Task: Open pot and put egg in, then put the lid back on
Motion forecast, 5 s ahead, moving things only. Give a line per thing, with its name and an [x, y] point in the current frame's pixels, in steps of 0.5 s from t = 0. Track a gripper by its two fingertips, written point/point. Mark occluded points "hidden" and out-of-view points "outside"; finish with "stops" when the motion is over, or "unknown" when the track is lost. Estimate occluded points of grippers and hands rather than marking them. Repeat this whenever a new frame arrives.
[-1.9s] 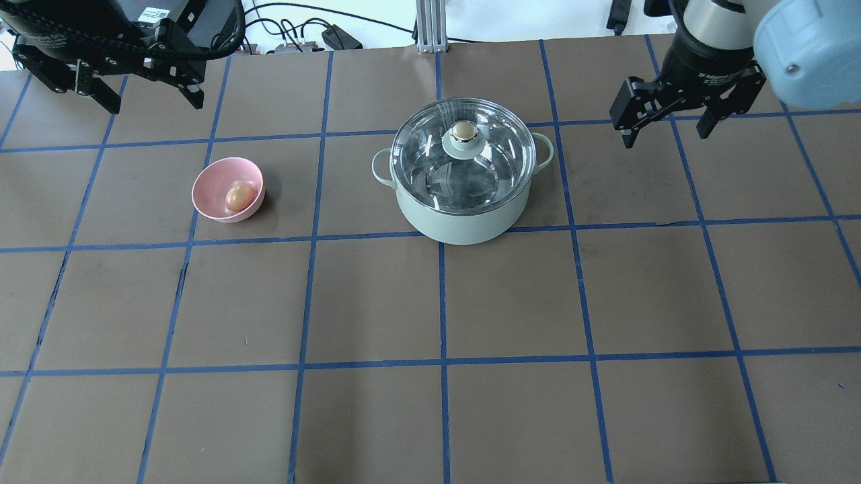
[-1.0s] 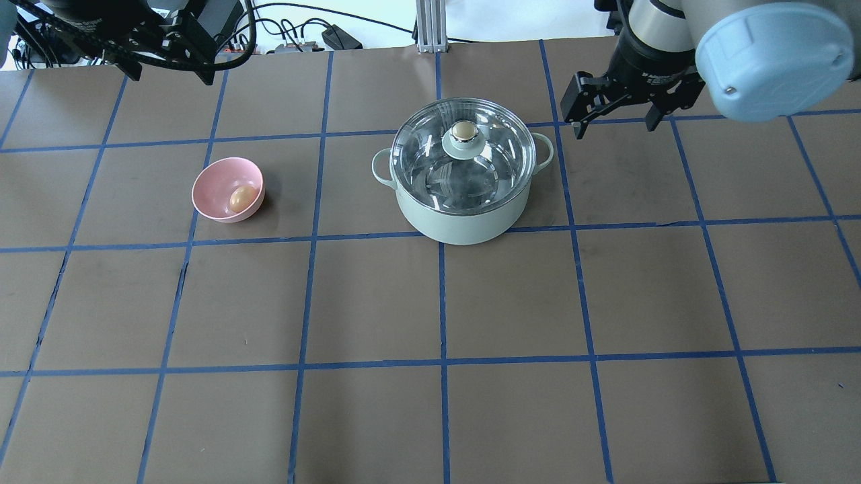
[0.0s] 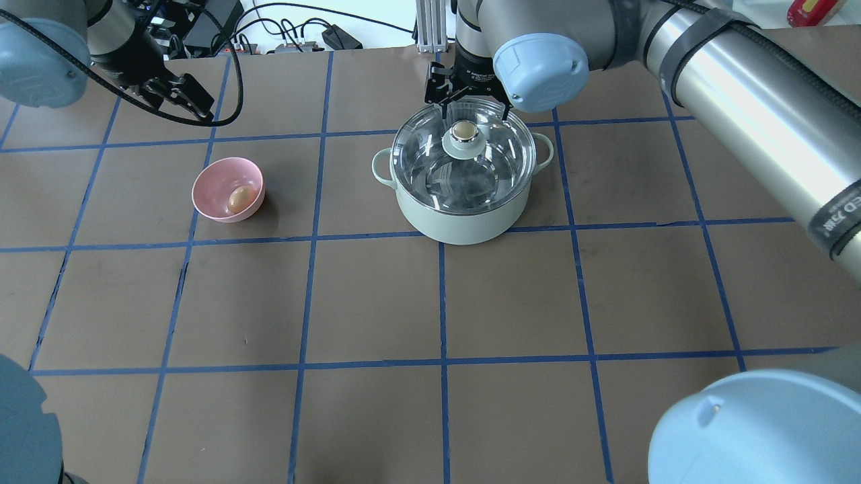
glass pot lid: [463, 156] [463, 156] [463, 156] [468, 154] [490, 145] [582, 117] [634, 112] [649, 117] stops
brown egg: [239, 198] [237, 192] [239, 196] [239, 196] [241, 197] [237, 196] [240, 196] [237, 195] [232, 191] [246, 176] [332, 140]
robot's left gripper: [162, 107]/[208, 122] [172, 136]/[216, 146] [187, 168]/[232, 169] [201, 181]/[239, 180] [213, 191]/[251, 185] [220, 195]/[256, 188] [225, 196]/[257, 190] [230, 196]/[251, 192] [225, 189]/[246, 184] [223, 177]/[247, 172] [310, 133]/[337, 126]
robot's right gripper: [447, 118]/[502, 120] [444, 129]/[496, 131] [440, 136]/[488, 138] [447, 142]/[476, 144] [471, 127]/[502, 126] [569, 96]/[603, 92] [624, 93]/[658, 87] [635, 100]/[668, 93] [636, 103]/[668, 94] stops

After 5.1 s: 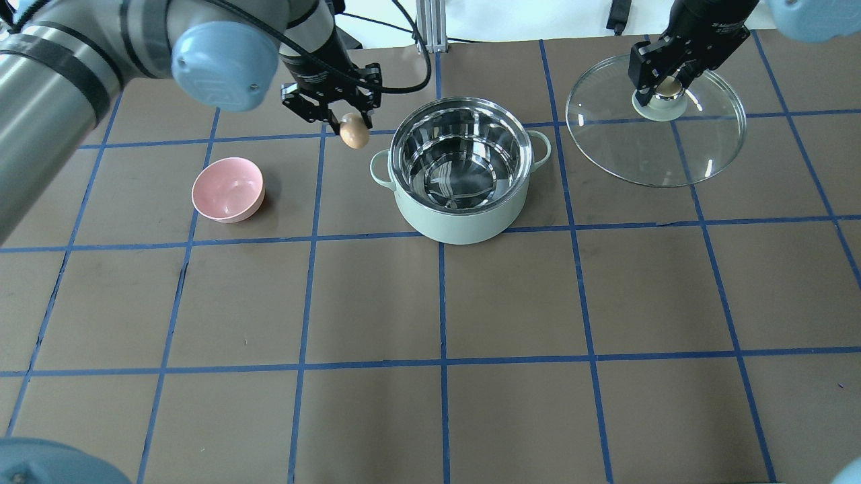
brown egg: [354, 130] [414, 129] [447, 134] [453, 146] [457, 156] [457, 163] [456, 169] stops
robot's left gripper: [338, 130]/[365, 124] [407, 123]/[433, 115] [444, 133]/[468, 124] [446, 144]/[470, 136] [446, 157]/[469, 149] [447, 161]/[469, 154] [446, 169]/[468, 162] [447, 172]/[469, 164] [441, 173]/[475, 161] [435, 150]/[478, 138] [387, 123]/[443, 115]

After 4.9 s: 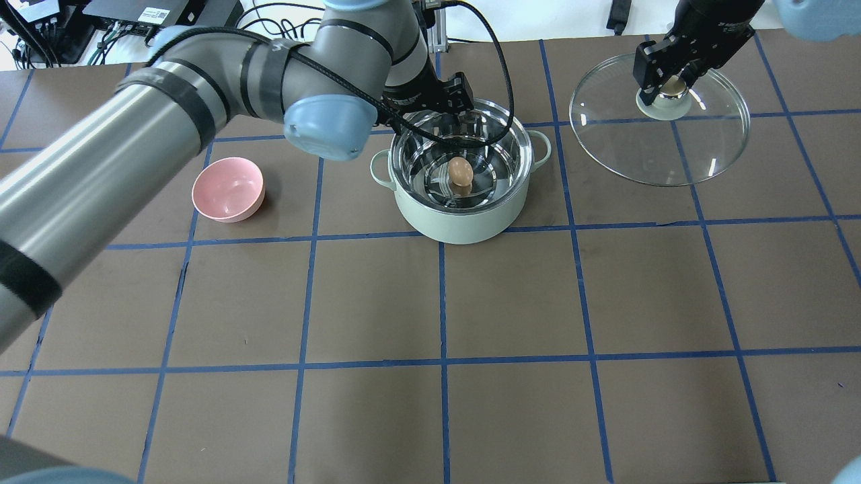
glass pot lid: [659, 120] [624, 114] [525, 130] [463, 147] [458, 152] stops
robot's left gripper: [404, 131]/[457, 121] [279, 108]/[344, 102] [176, 94]/[253, 91] [164, 101]/[239, 96] [169, 109]/[242, 104] stops
robot's right gripper: [646, 104]/[678, 96] [613, 98]/[645, 91] [505, 114]/[537, 108] [449, 125]/[479, 122] [442, 134]/[471, 131] [442, 141]/[471, 138] stops

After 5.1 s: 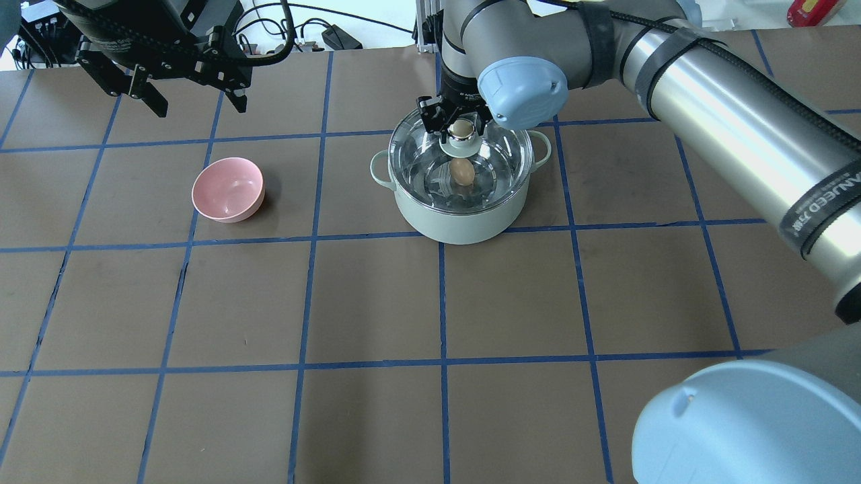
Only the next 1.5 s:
robot's right gripper: [444, 142]/[479, 135] [440, 130]/[493, 121] [522, 110]/[582, 107] [598, 104]/[665, 105]

